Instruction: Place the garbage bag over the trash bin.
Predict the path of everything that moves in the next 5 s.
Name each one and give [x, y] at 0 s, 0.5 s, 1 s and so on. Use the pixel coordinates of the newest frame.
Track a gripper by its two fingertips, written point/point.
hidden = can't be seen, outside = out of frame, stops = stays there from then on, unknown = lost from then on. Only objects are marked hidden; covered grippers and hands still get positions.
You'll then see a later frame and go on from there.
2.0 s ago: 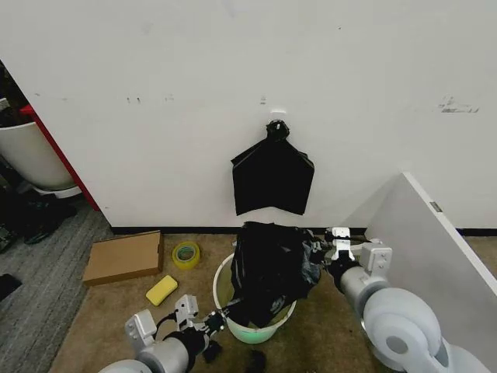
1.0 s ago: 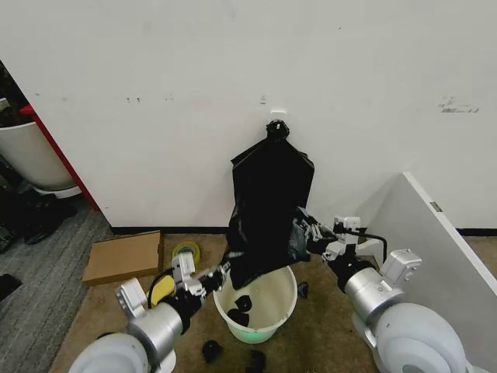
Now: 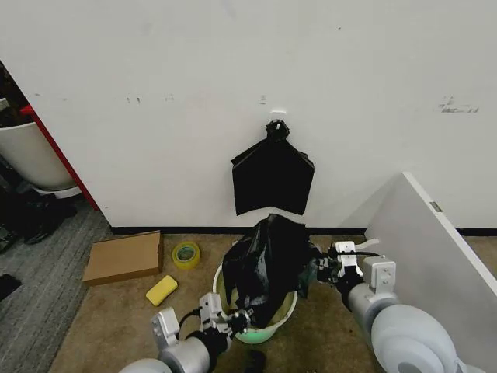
black garbage bag: [267, 267] [270, 275] [276, 277] [273, 248] [278, 237] [267, 261] [263, 280] [289, 281] [278, 296] [271, 264] [268, 277]
robot's left gripper: [255, 303]/[256, 303] [250, 324]/[250, 324] [252, 323]/[252, 323] [254, 309]/[254, 309] [243, 289]/[243, 289] [238, 345]/[238, 345] [261, 332]/[261, 332] [290, 357]/[290, 357] [265, 359]/[266, 359] [278, 294]/[278, 294] [245, 286]/[245, 286]
robot's right gripper: [317, 251]/[317, 251] [322, 263]/[322, 263] [330, 254]/[330, 254] [316, 194]/[315, 194] [331, 202]/[331, 202] [312, 261]/[312, 261] [314, 246]/[313, 246] [320, 223]/[319, 223] [311, 238]/[311, 238] [310, 235]/[310, 235] [307, 259]/[307, 259]

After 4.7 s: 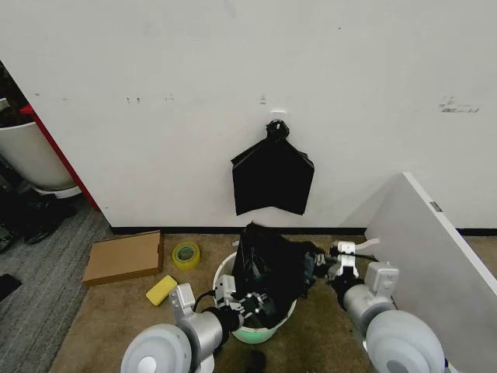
black garbage bag: [271, 272] [266, 280] [261, 288] [258, 296] [257, 300] [254, 304] [253, 304] [252, 309] [251, 302] [250, 297] [254, 301]
robot's left gripper: [266, 291]/[266, 291] [221, 287]/[222, 287] [206, 290]/[206, 290] [198, 308]/[198, 308] [194, 318]/[194, 318] [202, 326]/[202, 326] [198, 326]/[198, 326] [198, 331]/[198, 331] [192, 328]/[192, 328] [192, 312]/[192, 312] [196, 318]/[204, 319]
robot's right gripper: [312, 250]/[312, 250] [310, 263]/[310, 263] [310, 293]/[310, 293] [317, 319]/[317, 319] [320, 317]/[320, 317] [304, 324]/[304, 324] [311, 318]/[311, 318] [308, 336]/[308, 337] [314, 328]/[314, 328] [315, 309]/[315, 309] [315, 310]/[312, 321]

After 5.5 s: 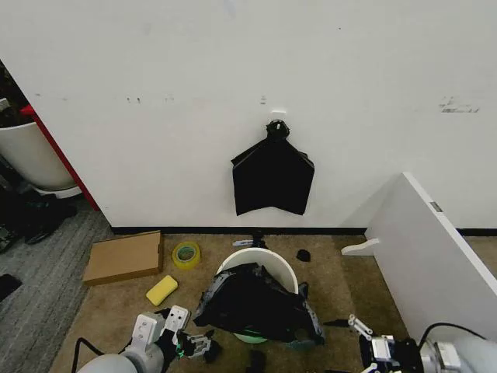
black garbage bag: [257, 305] [257, 305] [257, 305] [257, 305] [254, 300] [250, 294] [264, 298] [268, 308] stops
white trash bin: [256, 295] [256, 295] [256, 295] [256, 295] [259, 289] [262, 281] [279, 293] [283, 299] stops
robot's left gripper: [187, 320]/[213, 329] [185, 304]/[218, 310] [162, 267]/[197, 264] [158, 264]/[192, 259] [162, 267]/[195, 262] [166, 274]/[199, 269] [170, 278]/[204, 274] [170, 279]/[204, 274] [170, 282]/[204, 277] [182, 296]/[214, 291] [208, 301]/[237, 304]
robot's right gripper: [326, 328]/[329, 369] [321, 266]/[309, 304] [299, 237]/[279, 250] [281, 248]/[266, 258] [283, 257]/[278, 259] [300, 266]/[300, 266] [311, 288]/[311, 288] [345, 268]/[327, 261] [312, 265]/[281, 273] [307, 276]/[289, 282] [298, 275]/[295, 276]

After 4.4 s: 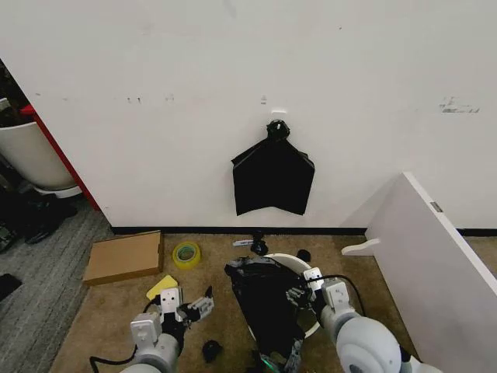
black garbage bag: [267, 309] [268, 309] [269, 309] [270, 307] [268, 304] [262, 294] [257, 275] [249, 254] [232, 243] [231, 237] [230, 236]
white trash bin: [283, 299] [283, 300] [283, 300] [283, 298] [280, 300] [273, 303] [264, 288] [251, 262] [234, 242] [231, 233] [227, 232]
robot's left gripper: [177, 289]/[209, 284] [200, 304]/[230, 306] [240, 295]/[268, 300] [243, 303]/[269, 303] [248, 304]/[259, 303] [234, 295]/[234, 295] [236, 279]/[236, 279] [212, 243]/[212, 243] [200, 222]/[200, 222] [198, 215]/[198, 215] [189, 204]/[189, 204]
robot's right gripper: [309, 274]/[286, 281] [300, 274]/[294, 276] [296, 273]/[296, 273] [298, 272]/[298, 272] [298, 269]/[298, 269] [299, 262]/[299, 262] [310, 243]/[310, 243] [298, 245]/[298, 245] [268, 258]/[268, 258] [267, 250]/[267, 250] [274, 267]/[274, 267]

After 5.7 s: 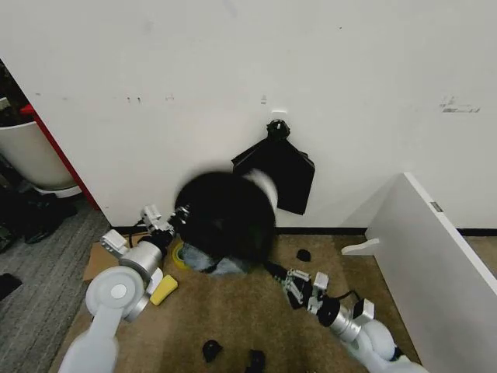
black garbage bag: [224, 222] [224, 194] [238, 204] [243, 207] [236, 210] [236, 216] [237, 224] [243, 234] [250, 242] [256, 243] [260, 244]
white trash bin: [227, 214] [225, 187] [239, 197] [245, 199] [237, 200] [237, 208] [238, 221] [244, 231] [251, 238] [256, 240] [260, 241]
robot's left gripper: [187, 196]/[187, 196] [196, 200]/[196, 200] [207, 210]/[207, 210] [211, 212]/[211, 212] [207, 211]/[207, 211] [203, 209]/[203, 209] [206, 218]/[206, 218] [201, 237]/[201, 237] [215, 240]/[215, 240] [219, 243]/[219, 243] [224, 243]/[224, 243]
robot's right gripper: [267, 267]/[267, 268] [293, 235]/[279, 236] [267, 253]/[244, 255] [282, 247]/[267, 245] [263, 253]/[262, 253] [246, 275]/[246, 275] [284, 259]/[283, 260] [323, 252]/[308, 248] [288, 252]/[263, 257] [266, 248]/[262, 249] [272, 239]/[272, 239]

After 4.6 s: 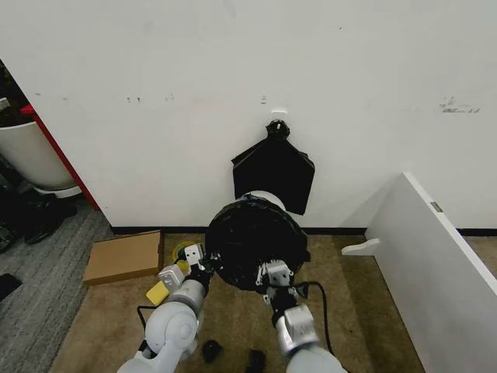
robot's right gripper: [262, 247]/[261, 247] [274, 239]/[274, 239] [274, 223]/[274, 223] [279, 217]/[279, 217] [266, 236]/[266, 237] [258, 243]/[258, 243] [264, 234]/[263, 234] [268, 224]/[268, 224] [257, 256]/[257, 256] [270, 236]/[270, 236] [269, 221]/[269, 221]

